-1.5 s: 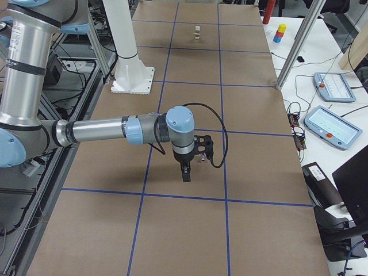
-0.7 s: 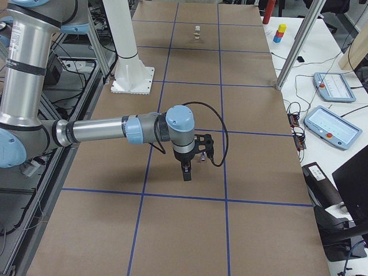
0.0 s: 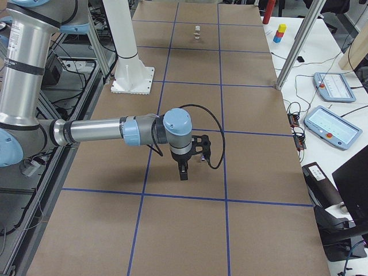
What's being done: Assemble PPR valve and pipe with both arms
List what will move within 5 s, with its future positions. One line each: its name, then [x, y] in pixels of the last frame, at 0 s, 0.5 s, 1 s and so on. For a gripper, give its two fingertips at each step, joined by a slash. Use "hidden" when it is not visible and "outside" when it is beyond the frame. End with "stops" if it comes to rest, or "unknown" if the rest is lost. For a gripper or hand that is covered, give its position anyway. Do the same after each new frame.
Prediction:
robot's left gripper: outside outside [198, 1]/[195, 5] [197, 15]/[195, 20] [196, 23]/[194, 29] [196, 25]/[194, 31] stops

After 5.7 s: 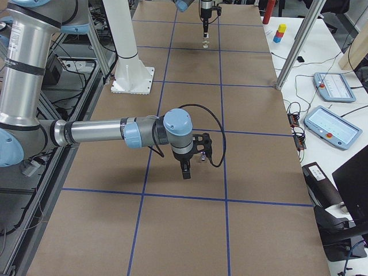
white PPR valve: [206, 41] [212, 56] [219, 68] [219, 73] [217, 76] [215, 79] stops
robot's left gripper: [204, 34]/[204, 36] [208, 50]/[208, 53] [217, 63]/[217, 66] [216, 71]/[217, 74] [214, 73]/[214, 76] [213, 74]/[214, 77] [213, 74]/[214, 77] [213, 73]/[214, 77] [214, 69]/[214, 77] [212, 59]/[213, 66] [210, 50]/[209, 56]
robot's right gripper: [185, 156]/[187, 175] [185, 155]/[188, 174] [185, 155]/[188, 174] [185, 155]/[188, 174] [184, 156]/[187, 175] [184, 156]/[187, 175] [184, 156]/[187, 175] [184, 156]/[187, 175] [185, 155]/[188, 174] [185, 151]/[189, 169] [192, 149]/[194, 165]

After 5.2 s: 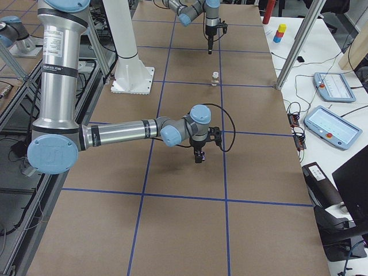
small metal pipe fitting: [203, 157] [203, 157] [203, 157] [203, 157] [203, 157] [207, 148] [214, 133] [220, 118] [222, 88] [220, 70] [217, 70]
robot's left gripper: [209, 49]/[208, 55] [208, 48]/[208, 54] [208, 48]/[207, 54] [208, 48]/[207, 54] [208, 48]/[207, 54] [208, 48]/[208, 54] [209, 47]/[208, 53] [209, 42]/[207, 48] [210, 36]/[207, 42] stops
robot's right gripper: [195, 147]/[197, 162] [200, 144]/[203, 158] [201, 146]/[204, 159] [201, 148]/[203, 159] [202, 149]/[204, 158] [202, 152]/[203, 156] [208, 141]/[209, 145] [224, 103]/[224, 107] [226, 71]/[225, 74] [219, 66]/[218, 69] [218, 66]/[216, 69]

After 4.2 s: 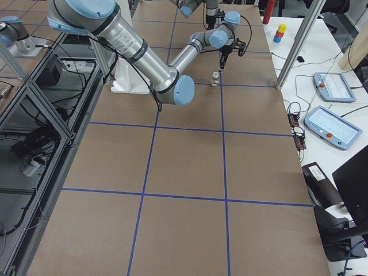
robot's right gripper: [222, 66]/[221, 69] [218, 66]/[217, 69] [216, 67]/[215, 69] [216, 67]/[215, 70] stops

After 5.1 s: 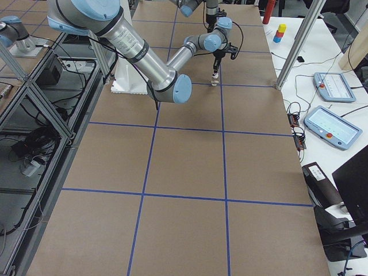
robot's left gripper: [210, 35]/[208, 41] [210, 35]/[208, 41] [210, 35]/[208, 41] [210, 34]/[208, 41] [209, 34]/[207, 40] [209, 24]/[207, 29] [208, 5]/[204, 10] outside/[201, 2] stops
robot's right gripper: [216, 70]/[215, 73] [216, 70]/[215, 73] [217, 69]/[215, 73] [218, 65]/[214, 73] [216, 66]/[213, 76] [215, 93]/[215, 105] [211, 134]/[213, 149] [202, 153]/[202, 171] [202, 159]/[201, 178] [200, 158]/[200, 177] [199, 158]/[198, 177]

